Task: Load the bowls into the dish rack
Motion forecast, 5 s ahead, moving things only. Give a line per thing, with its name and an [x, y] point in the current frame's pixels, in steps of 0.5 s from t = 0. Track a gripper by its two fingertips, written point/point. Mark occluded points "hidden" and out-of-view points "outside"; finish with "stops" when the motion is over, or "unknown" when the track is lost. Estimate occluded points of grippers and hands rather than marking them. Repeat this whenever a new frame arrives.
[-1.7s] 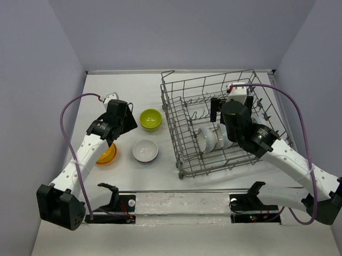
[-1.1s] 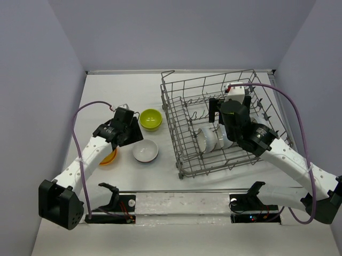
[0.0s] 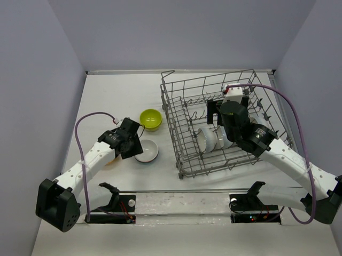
orange bowl with white interior: [145, 151] [145, 151] [146, 150] [149, 148] [151, 146] [150, 136] [146, 120] [144, 105] [152, 98] [162, 94] [163, 94]
robot's left gripper: [132, 155]/[140, 152] [133, 156]/[140, 154] [135, 156]/[138, 155] [138, 153]/[138, 153] [139, 147]/[139, 147] [138, 139]/[138, 139] [132, 121]/[132, 121] [129, 106]/[129, 106] [137, 99]/[137, 99] [149, 94]/[149, 94] [150, 95]/[150, 95]
robot's right gripper: [212, 109]/[233, 107] [210, 110]/[232, 107] [209, 111]/[231, 108] [209, 111]/[230, 108] [209, 111]/[230, 108] [206, 111]/[227, 108] [202, 107]/[223, 103] [193, 103]/[213, 99] [183, 98]/[198, 94] [171, 96]/[185, 93] [173, 89]/[183, 88]

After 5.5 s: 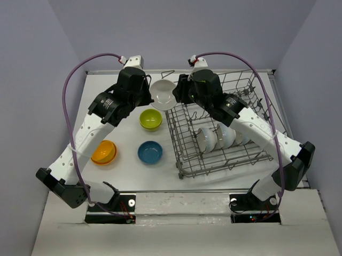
orange bowl with white interior: [163, 94] [163, 94] [165, 94] [179, 83] [219, 64] [251, 62] [256, 71] [255, 81] [256, 85] stops
robot's left gripper: [150, 95]/[150, 95] [150, 94]/[150, 94] [151, 94]/[151, 94] [148, 87]/[162, 86] [143, 59]/[156, 56] [161, 70]/[168, 68] [162, 68]/[166, 67] [163, 74]/[167, 73] stops
robot's right gripper: [174, 90]/[180, 90] [176, 90]/[178, 90] [176, 90]/[176, 90] [185, 82]/[185, 82] [249, 52]/[249, 52] [259, 61]/[259, 61] [263, 64]/[263, 64] [260, 73]/[260, 73] [262, 79]/[262, 79] [268, 81]/[268, 81] [264, 80]/[264, 80]

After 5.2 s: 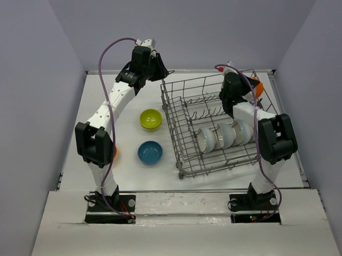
orange bowl with white interior: [254, 87] [254, 88] [257, 88] [258, 88] [257, 89] [256, 89] [255, 90] [254, 91] [253, 91] [252, 92] [249, 94]
robot's right gripper: [259, 81]/[259, 81] [258, 81]/[258, 81] [263, 80]/[263, 80] [263, 81]/[263, 81] [262, 83]/[262, 83] [262, 83]/[262, 83] [259, 84]/[259, 84] [257, 85]/[257, 85] [255, 85]/[255, 85] [249, 88]/[252, 86] [243, 93]/[248, 89]

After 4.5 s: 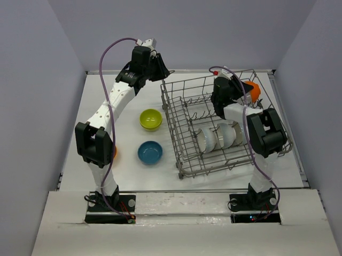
orange bowl with white interior: [252, 92] [249, 95] [247, 97] [248, 98] [250, 98] [255, 102] stops
robot's left gripper: [165, 74]/[170, 73] [165, 74]/[170, 73] [165, 74]/[170, 73] [166, 74]/[170, 73] [165, 73]/[170, 72] [165, 73]/[170, 72] [165, 73]/[170, 72] [165, 73]/[169, 72] [141, 67]/[149, 65] [134, 125]/[140, 123] [137, 150]/[143, 147]
robot's right gripper: [249, 88]/[252, 86] [243, 94]/[248, 90] [241, 94]/[248, 89] [240, 91]/[250, 86] [243, 91]/[253, 87] [250, 95]/[257, 93] [246, 94]/[258, 91] [248, 82]/[262, 81] [249, 68]/[265, 71] [235, 84]/[248, 87] [232, 85]/[245, 88]

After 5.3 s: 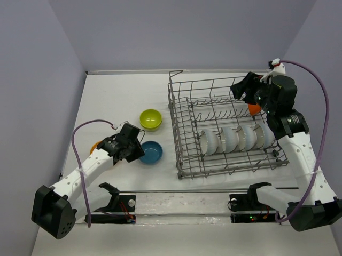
blue bowl: [150, 153] [150, 153] [150, 153] [152, 133] [155, 104] [161, 80] [168, 78] [171, 77] [175, 75] [202, 74] [239, 74]
robot's left gripper: [138, 156]/[143, 154] [137, 160]/[143, 157] [138, 159]/[143, 157] [140, 151]/[140, 151] [133, 116]/[133, 116] [149, 83]/[149, 83] [157, 78]/[157, 78] [158, 79]/[158, 79] [157, 78]/[164, 77] [156, 72]/[172, 69] [164, 77]/[177, 74]
robot's right gripper: [231, 86]/[244, 89] [231, 86]/[243, 89] [230, 86]/[243, 89] [229, 87]/[242, 89] [223, 80]/[234, 83] [181, 66]/[193, 65] [181, 74]/[189, 72] [184, 75]/[188, 74] [188, 72]/[189, 72] [219, 66]/[219, 66] [255, 68]/[255, 68]

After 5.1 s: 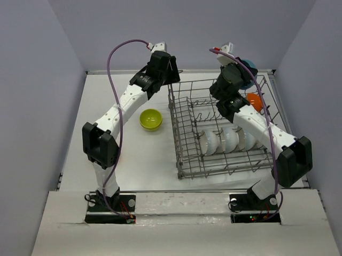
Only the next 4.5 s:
blue bowl: [244, 74] [240, 86] [246, 92] [247, 95] [246, 98] [246, 98] [244, 99] [243, 99] stops
robot's left gripper: [165, 77]/[177, 75] [168, 77]/[173, 76] [172, 76]/[172, 76] [172, 78]/[172, 78] [172, 79]/[172, 79] [174, 79]/[174, 79] [173, 80]/[177, 79] stops
robot's right gripper: [256, 68]/[256, 68] [249, 79]/[249, 79] [256, 83]/[256, 83] [254, 88]/[254, 88] [254, 90]/[254, 90] [254, 90]/[254, 90] [252, 90]/[253, 89] [250, 90]/[250, 90] stops

